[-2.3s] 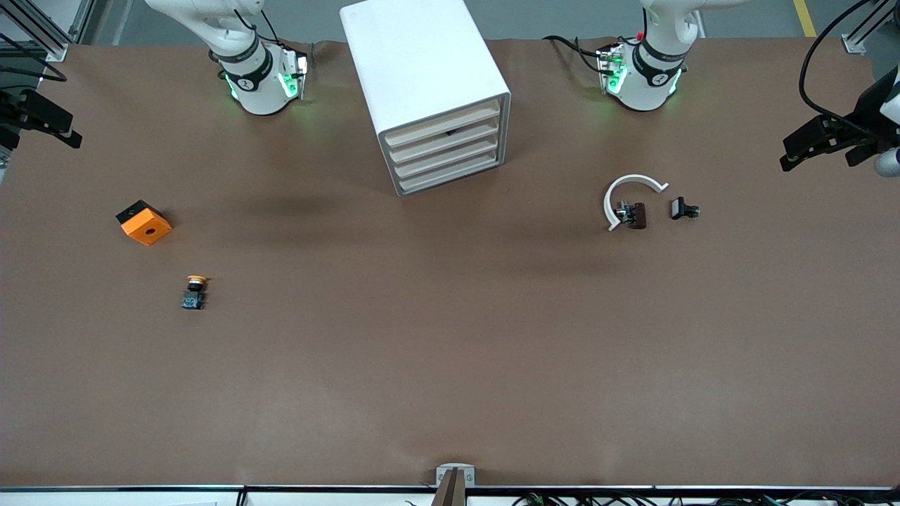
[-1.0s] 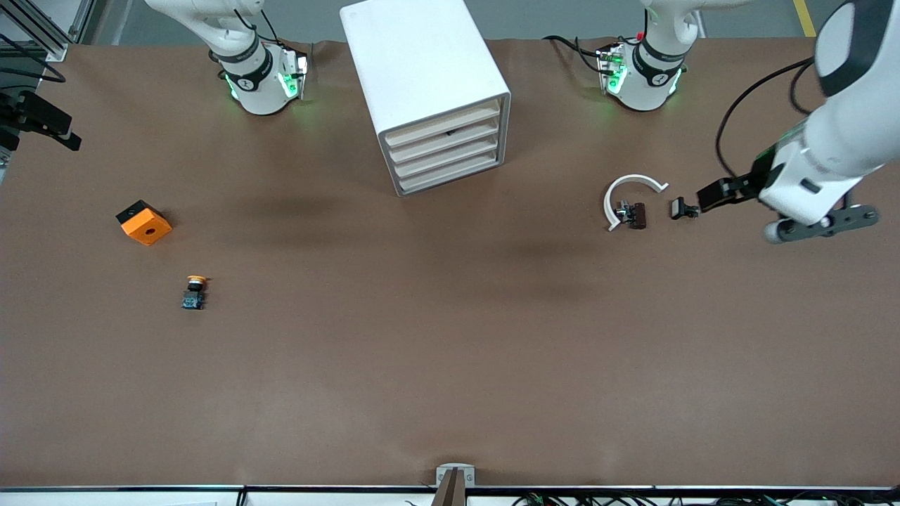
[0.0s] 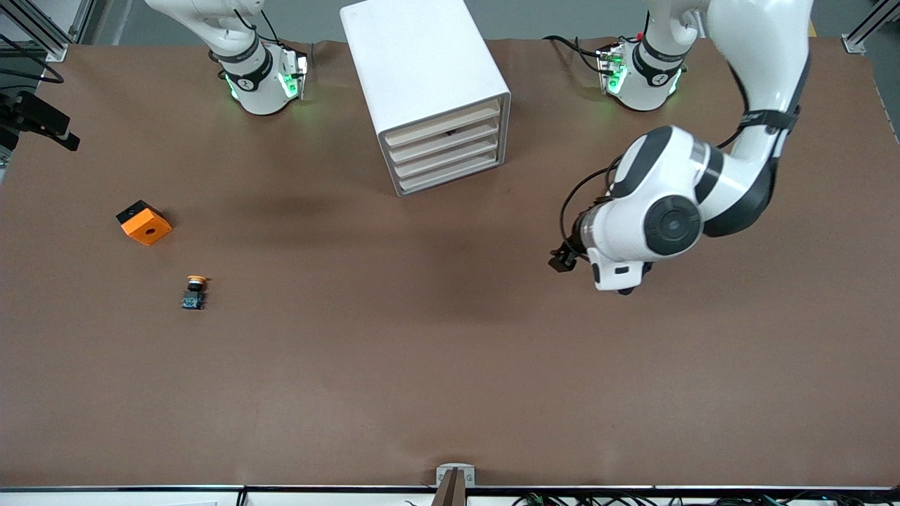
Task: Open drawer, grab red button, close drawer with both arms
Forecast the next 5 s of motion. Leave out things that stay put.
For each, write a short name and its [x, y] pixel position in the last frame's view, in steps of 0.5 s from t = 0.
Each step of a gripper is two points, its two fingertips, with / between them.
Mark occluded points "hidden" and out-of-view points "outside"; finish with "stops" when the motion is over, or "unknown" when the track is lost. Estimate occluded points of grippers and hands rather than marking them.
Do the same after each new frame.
white drawer: [429, 93] [429, 93] [429, 93] [429, 93] [429, 93] [429, 93] [429, 93] [438, 116] [452, 154] [457, 167] [457, 167]
robot's left gripper: [557, 253]/[584, 218] [524, 255]/[530, 212] [481, 218]/[482, 179] [468, 181]/[464, 148] [461, 159]/[456, 137] [460, 152]/[455, 136] [457, 143]/[456, 139] [462, 157]/[461, 153] [486, 201]/[485, 197] [492, 222]/[486, 203] [532, 251]/[528, 219]
robot's right gripper: [18, 144]/[75, 146] [18, 144]/[76, 146] [18, 144]/[76, 146] [19, 144]/[76, 146] [19, 144]/[76, 145] [20, 142]/[77, 144] [20, 142]/[77, 144] [20, 142]/[77, 144] [43, 162]/[96, 164] [44, 189]/[96, 193] [84, 188]/[130, 203]

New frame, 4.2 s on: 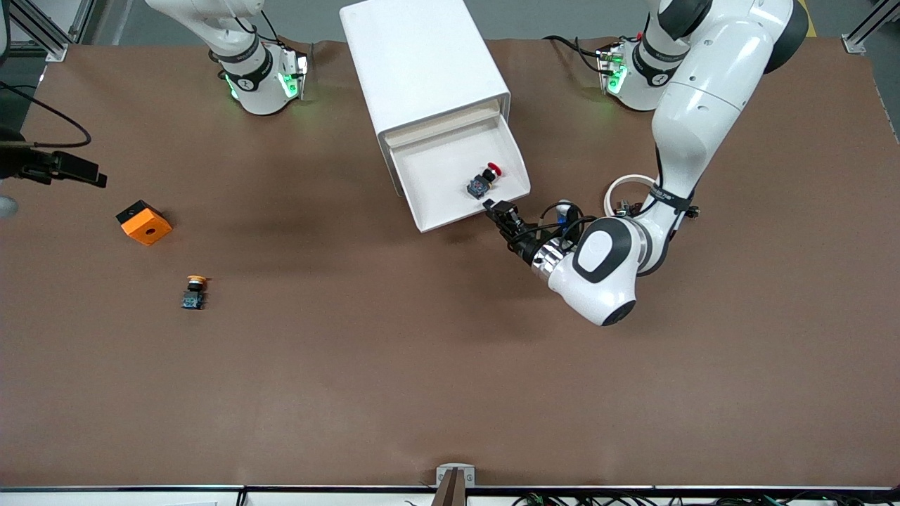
robot's left gripper: [488, 210]/[486, 203] [500, 236]/[492, 209] [568, 264]/[564, 228] [629, 278]/[635, 230] [647, 260]/[676, 221] [655, 239]/[694, 210] [657, 230]/[697, 205] stops
robot's right gripper: [52, 179]/[103, 182] [43, 189]/[94, 195] [134, 186]/[175, 206] [285, 172]/[321, 199] [390, 174]/[423, 203] [430, 188]/[460, 217] [452, 179]/[485, 203] [455, 180]/[487, 202] [458, 180]/[491, 203] stops

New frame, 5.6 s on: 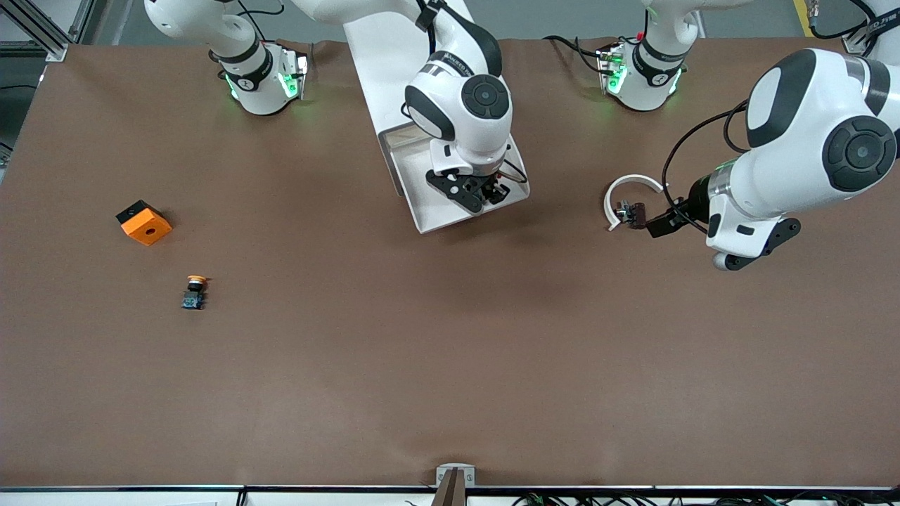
red push button: [484, 181] [479, 187] [475, 193] [460, 201] [377, 218] [305, 233] [280, 241] [255, 248] [232, 256] [230, 269] [240, 282]
robot's left gripper: [652, 226]/[692, 202] [649, 225]/[689, 201] [646, 224]/[686, 201] [645, 224]/[686, 201] [645, 224]/[686, 201] [644, 224]/[685, 200] [637, 225]/[678, 202] [624, 236]/[664, 214] [619, 235]/[659, 213] [618, 235]/[658, 213] [613, 230]/[653, 208]
robot's right gripper: [468, 189]/[484, 200] [470, 191]/[484, 201] [468, 197]/[482, 207] [443, 207]/[459, 217] [370, 231]/[389, 239] [284, 250]/[303, 256] [232, 264]/[252, 268] [209, 265]/[229, 268] [220, 272]/[237, 274] [217, 286]/[234, 287] [228, 296]/[245, 296]

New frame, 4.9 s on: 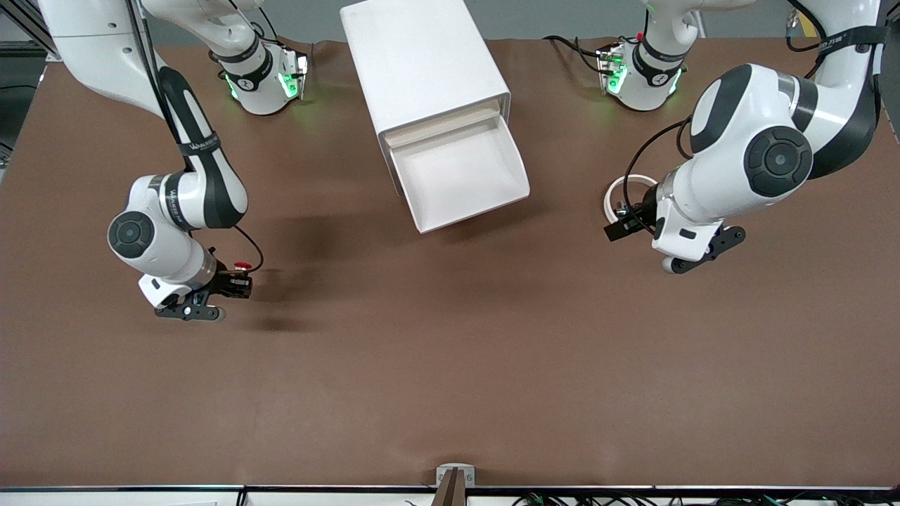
white drawer: [457, 167] [457, 167] [457, 167] [457, 167] [457, 167] [456, 165] [448, 143] [430, 97] stops
robot's left gripper: [613, 231]/[653, 210] [612, 226]/[653, 205] [605, 230]/[645, 209] [563, 243]/[603, 228] [508, 240]/[546, 227] [480, 233]/[515, 219] [459, 210]/[492, 193] [436, 178]/[468, 159] [440, 165]/[470, 146] [461, 196]/[491, 173] [513, 227]/[545, 202]
robot's right gripper: [227, 293]/[244, 294] [232, 303]/[248, 303] [227, 305]/[243, 306] [228, 305]/[244, 306] [210, 307]/[247, 308] [159, 276]/[200, 279] [95, 221]/[143, 226] [57, 203]/[110, 208] [31, 194]/[86, 201] [7, 167]/[66, 174] outside/[55, 141]

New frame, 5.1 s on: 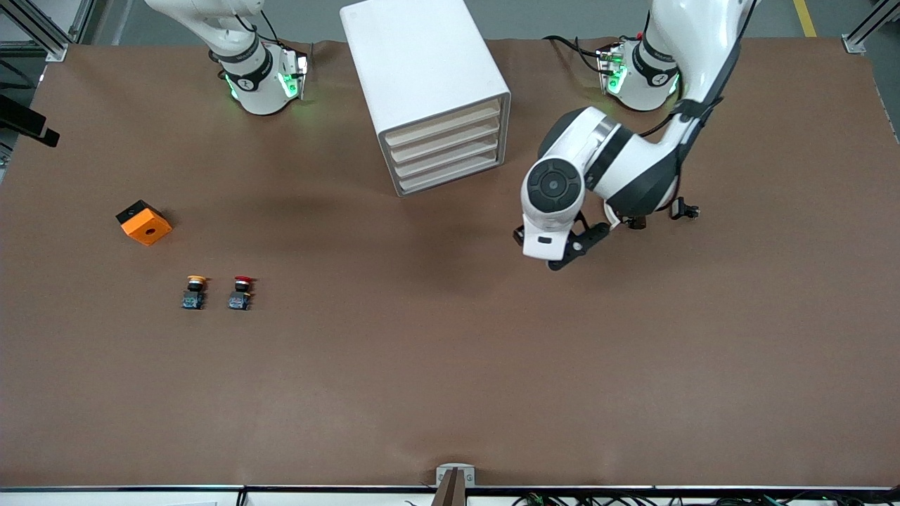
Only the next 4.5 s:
robot's left gripper: [529, 234]/[563, 209] [599, 260]/[642, 238] [691, 270]/[735, 240] [741, 238]/[794, 210] [766, 215]/[824, 192] [796, 176]/[858, 166] [766, 142]/[828, 136] [761, 138]/[821, 133] [763, 143]/[823, 138] [769, 146]/[830, 140]
robot's right gripper: outside/[55, 141] outside/[57, 130] [13, 134]/[71, 140] [17, 137]/[75, 142] stops

